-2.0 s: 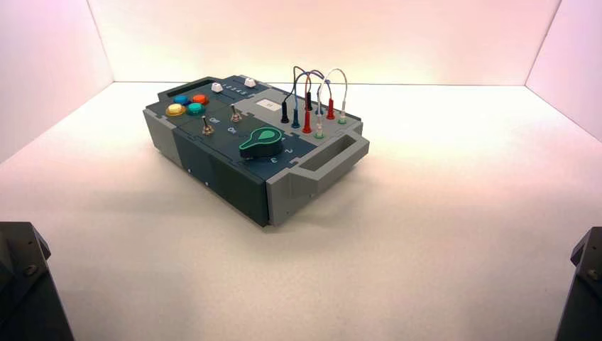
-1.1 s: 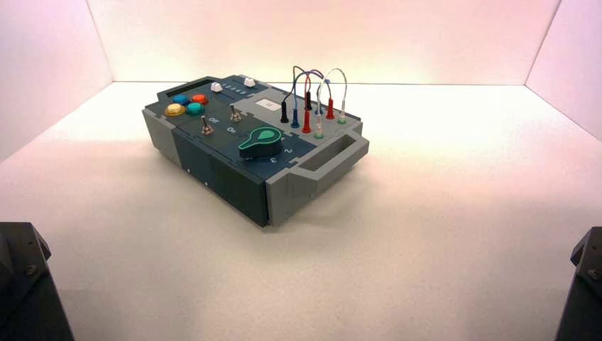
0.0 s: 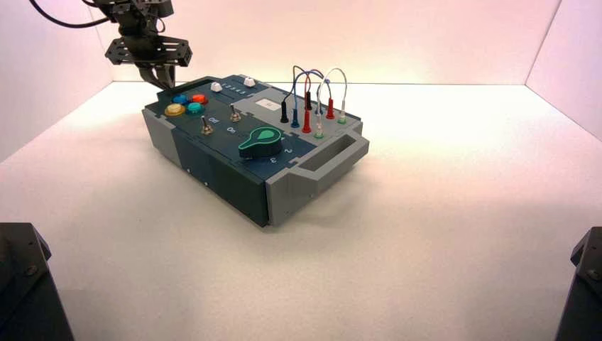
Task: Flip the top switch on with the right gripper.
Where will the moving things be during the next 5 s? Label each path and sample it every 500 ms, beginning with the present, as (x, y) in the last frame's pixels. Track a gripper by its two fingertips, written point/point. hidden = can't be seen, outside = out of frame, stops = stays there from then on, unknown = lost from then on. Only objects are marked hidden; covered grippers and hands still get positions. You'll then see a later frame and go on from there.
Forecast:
grey and blue control box: (256, 141) (258, 142) (278, 150) (294, 159) (300, 163) (300, 163) (300, 163) (300, 163) (299, 162) (298, 158) (301, 153)
metal toggle switch: (235, 115) (237, 115) (257, 122) (274, 130) (280, 134) (280, 134) (280, 134) (280, 134) (280, 133) (279, 130) (288, 125)
robot's left gripper: (169, 83)/(169, 83) (171, 92)/(171, 92) (190, 97)/(190, 97) (197, 106)/(198, 106) (197, 107)/(197, 107) (197, 107)/(197, 107) (199, 106)/(199, 106) (199, 105)/(199, 105) (199, 105)/(199, 105) (199, 104)/(199, 104) (204, 105)/(204, 105)
robot's right gripper: outside outside outside (521, 9)/(521, 9) (458, 81)/(458, 81) (446, 137)/(447, 138) (423, 158)/(424, 158) (407, 165)/(408, 165) (405, 171)/(406, 171) (404, 155)/(404, 155) (415, 135)/(416, 136)

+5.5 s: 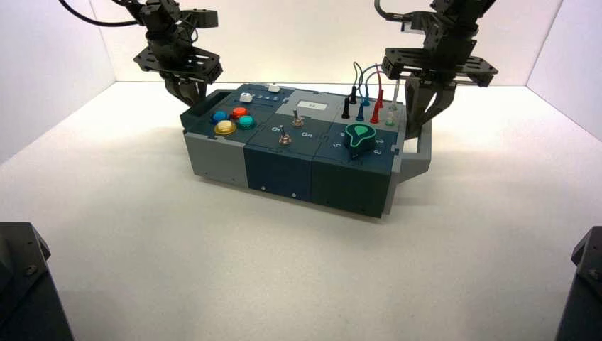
robot's left gripper: (205, 106)/(205, 106) (207, 105)/(207, 105) (221, 66)/(221, 66) (220, 71)/(220, 71) (223, 90)/(223, 90) (224, 99)/(224, 99) (226, 100)/(227, 100) stops
robot's right gripper: (409, 124)/(409, 124) (416, 120)/(416, 120) (421, 89)/(421, 89) (422, 76)/(423, 76) (397, 82)/(397, 82) (383, 76)/(384, 76) (328, 85)/(328, 85) (295, 93)/(296, 93) (284, 99)/(284, 99) (291, 106)/(292, 106) (297, 108)/(297, 108)

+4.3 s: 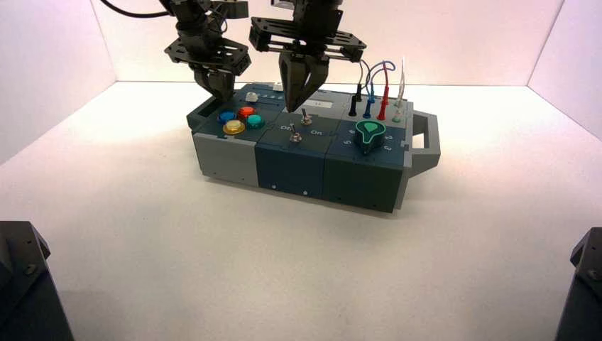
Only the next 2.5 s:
robot's right gripper: (287, 105)/(288, 105) (296, 107)/(296, 107) (299, 107)/(299, 107) (303, 109)/(303, 109) (312, 110)/(312, 110) (308, 102)/(308, 102)

